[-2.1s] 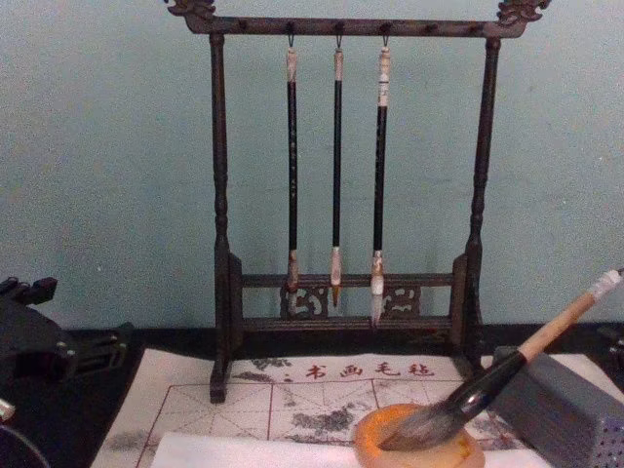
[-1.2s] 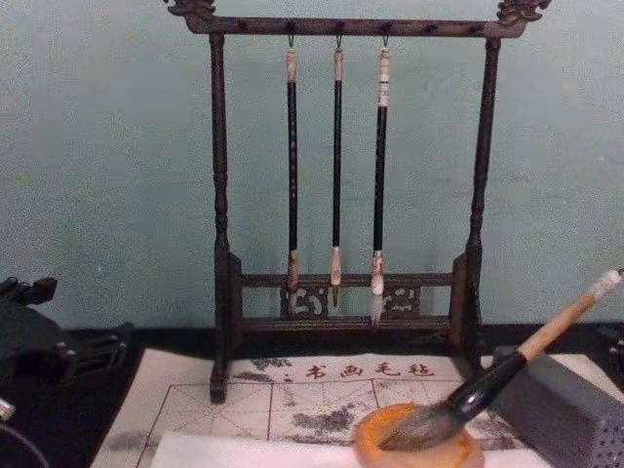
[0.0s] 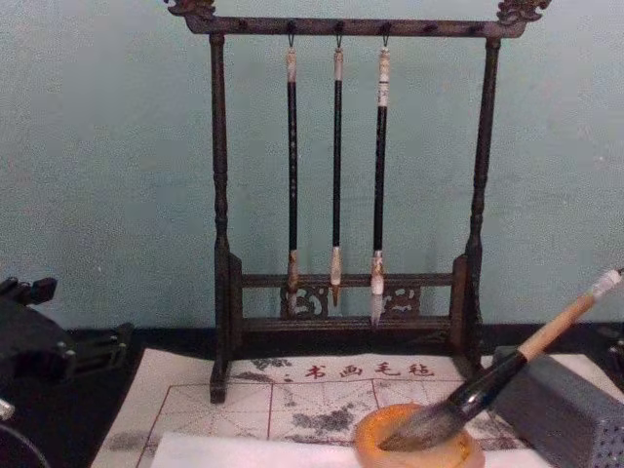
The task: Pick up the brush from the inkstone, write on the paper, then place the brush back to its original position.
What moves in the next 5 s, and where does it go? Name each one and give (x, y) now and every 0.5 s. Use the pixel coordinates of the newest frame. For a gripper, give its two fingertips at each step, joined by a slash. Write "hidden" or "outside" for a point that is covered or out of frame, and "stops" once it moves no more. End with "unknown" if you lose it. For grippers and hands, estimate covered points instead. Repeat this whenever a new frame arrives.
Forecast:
right gripper: (601, 335)/(622, 366) (601, 335)/(622, 366) (597, 316)/(622, 343) (578, 289)/(622, 314) (555, 284)/(609, 309) (536, 278)/(595, 304) (530, 273)/(589, 298) (528, 275)/(588, 300) (528, 284)/(586, 305) (533, 289)/(583, 301) (539, 289)/(577, 297)

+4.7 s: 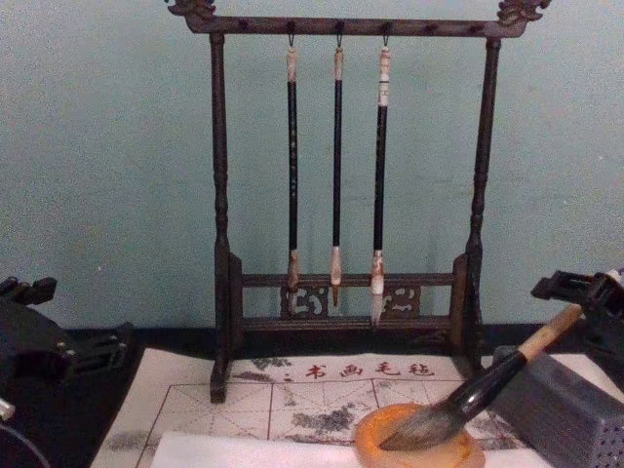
large calligraphy brush with wooden handle: (495, 375) (498, 371) (501, 366) (506, 335) (525, 322) (554, 326) (581, 336) (597, 369) (606, 390) (610, 405) (613, 419)
right gripper: (535, 291)/(582, 299) (541, 289)/(574, 295) (547, 287)/(566, 291) (541, 248)/(559, 252) (549, 224)/(566, 228) (567, 215)/(583, 220) (584, 216)/(599, 222) (599, 250)/(613, 257) (606, 272)/(620, 280) (610, 287)/(622, 295) (613, 299)/(622, 307)

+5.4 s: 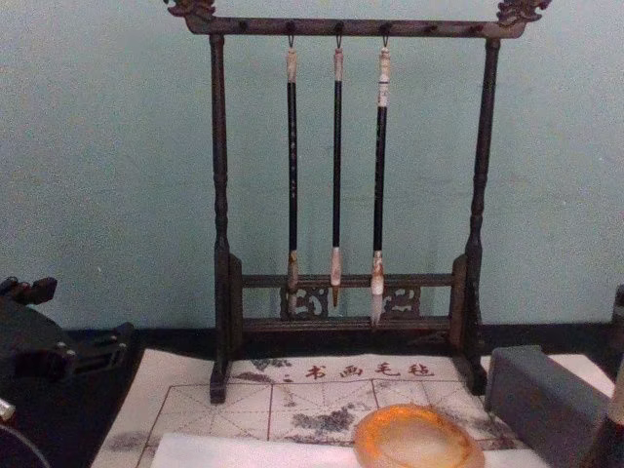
large calligraphy brush with wooden handle: (618, 435) hidden hidden hidden hidden hidden hidden hidden (619, 341) (590, 311) (553, 272)
right gripper: (618, 310)/(622, 318) outside outside outside outside outside outside outside outside outside (591, 168)/(606, 171)

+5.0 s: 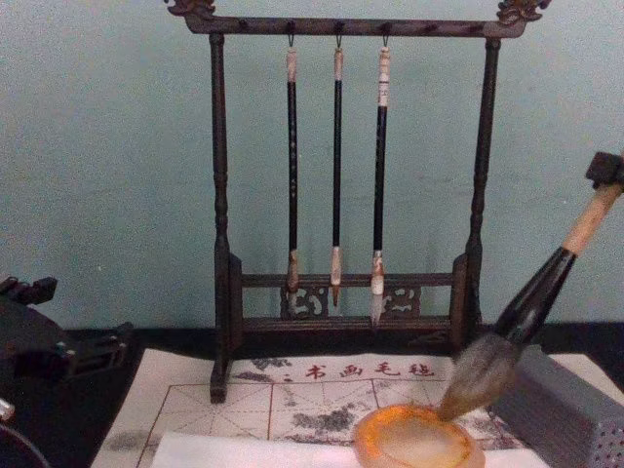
large calligraphy brush with wooden handle: (553, 272) (531, 282) (519, 309) (510, 333) (506, 352) (501, 361) (498, 367) (497, 371) (497, 372) (497, 375) (497, 377)
right gripper: (591, 168)/(606, 171) (571, 190)/(586, 193) (561, 223)/(577, 225) (556, 251)/(572, 253) (557, 272)/(571, 273) (551, 282)/(566, 283) (548, 289)/(563, 289) (547, 293)/(563, 294) (545, 292)/(568, 292) (538, 282)/(586, 290) (532, 273)/(596, 290)

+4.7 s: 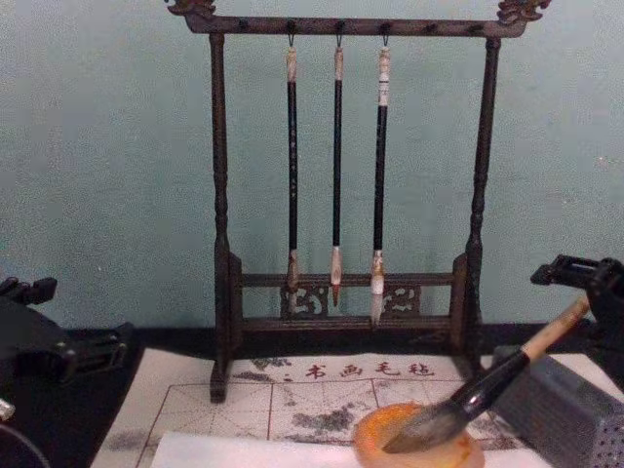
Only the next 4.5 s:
right gripper: (534, 277)/(596, 290) (530, 270)/(597, 291) (549, 284)/(610, 304) (567, 297)/(622, 317) (554, 335)/(622, 368) (548, 352)/(622, 390) stops

